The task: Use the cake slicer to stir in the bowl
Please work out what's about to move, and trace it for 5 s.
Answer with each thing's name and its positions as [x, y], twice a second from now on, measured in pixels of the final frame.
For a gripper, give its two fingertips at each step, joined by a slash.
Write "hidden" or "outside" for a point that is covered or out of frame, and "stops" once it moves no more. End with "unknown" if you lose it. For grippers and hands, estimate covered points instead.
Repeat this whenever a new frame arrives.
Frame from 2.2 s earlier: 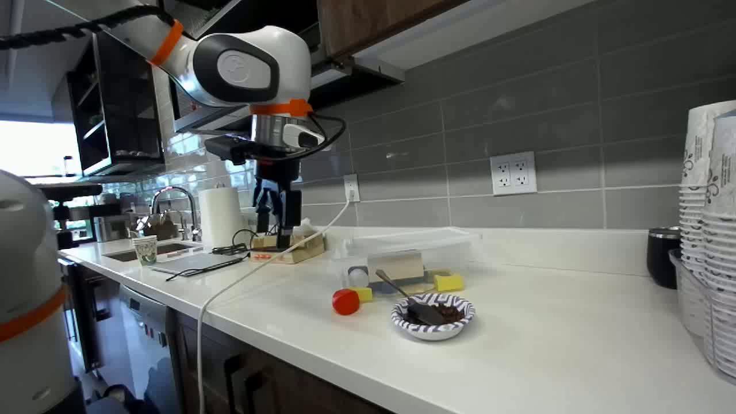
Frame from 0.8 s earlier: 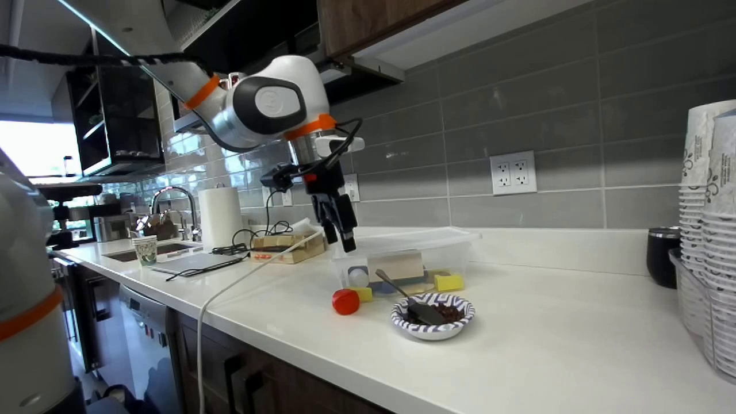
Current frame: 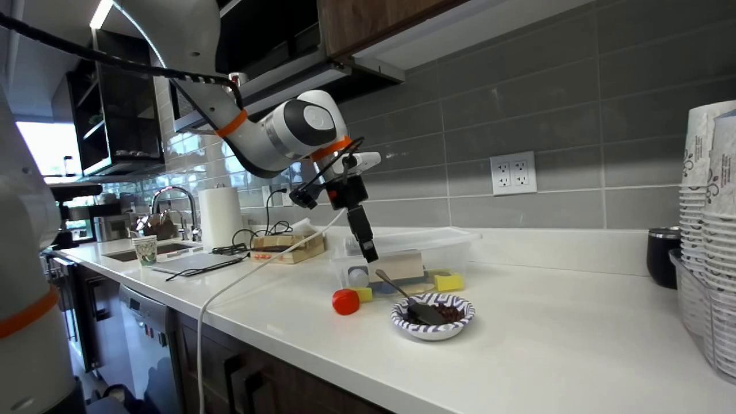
gripper: [374, 260]/[369, 256] [391, 263]/[395, 258] [387, 280]/[406, 274] [379, 278]/[402, 272] [393, 285]/[420, 281] [392, 287]/[424, 284] [383, 286]/[415, 282] [376, 287]/[406, 284] [373, 289]/[403, 286] [379, 293]/[392, 292] [385, 293]/[386, 293]

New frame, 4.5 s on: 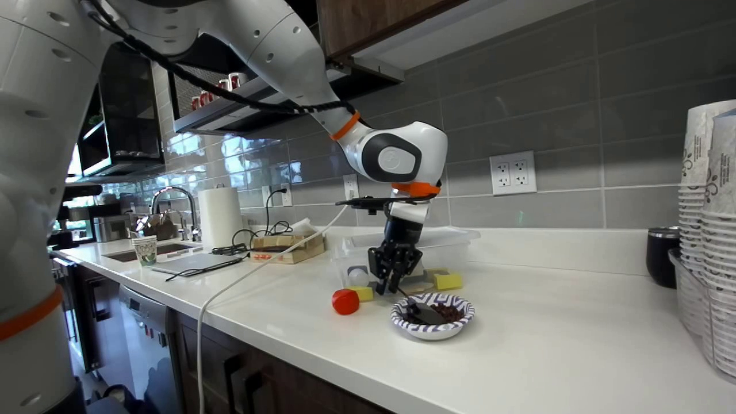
metal cake slicer: [415, 304] [419, 300] [420, 291] [420, 281] [419, 273] [411, 279] [397, 287] [401, 285] [406, 283] stops
gripper: [380, 294]/[392, 292] [385, 293]/[386, 293] [386, 290]/[387, 290] [387, 266]/[388, 266] [380, 256]/[381, 255] [374, 256]/[375, 256] [361, 262]/[362, 261] [356, 259]/[357, 259] [364, 258]/[365, 258] [376, 259]/[377, 259] [388, 263]/[388, 263]

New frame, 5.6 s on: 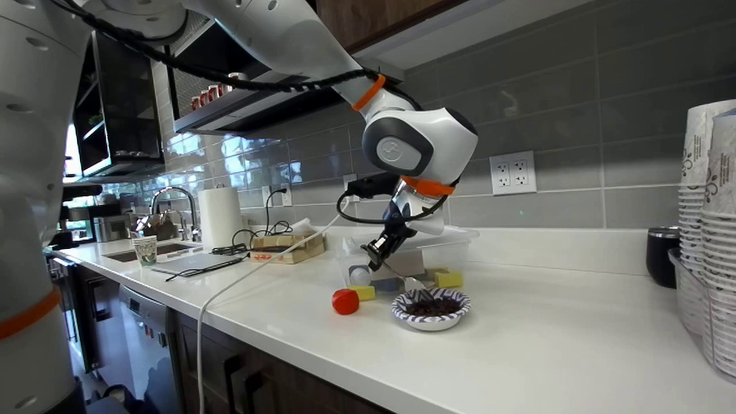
patterned paper bowl with dark food: [430, 309] [423, 308] [422, 306] [428, 306] [430, 306] [428, 305] [426, 304] [424, 303] [423, 302] [420, 301] [417, 299]
gripper: [372, 269]/[373, 269] [358, 265]/[359, 264] [356, 264]/[357, 264] [377, 266]/[378, 265] [375, 266]/[376, 265] [361, 263]/[362, 263] [349, 264]/[349, 263] [362, 264]/[363, 264] [370, 268]/[371, 268] [370, 268]/[371, 268] [372, 262]/[373, 261]

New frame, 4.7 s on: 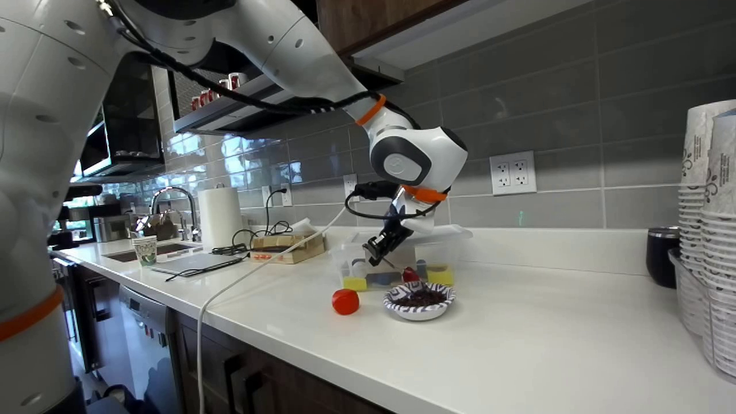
metal cake slicer: [408, 276] [401, 274] [402, 274] [405, 275] [409, 276] [404, 272] [392, 274] [389, 279] [396, 281] [400, 282] [402, 288]
gripper: [372, 265]/[373, 264] [368, 261]/[368, 261] [359, 255]/[360, 255] [360, 260]/[361, 260] [372, 265]/[373, 265] [368, 259]/[368, 259] [351, 255]/[352, 255] [355, 262]/[356, 262] [364, 265]/[365, 265] [368, 268]/[369, 268] [371, 278]/[372, 278]

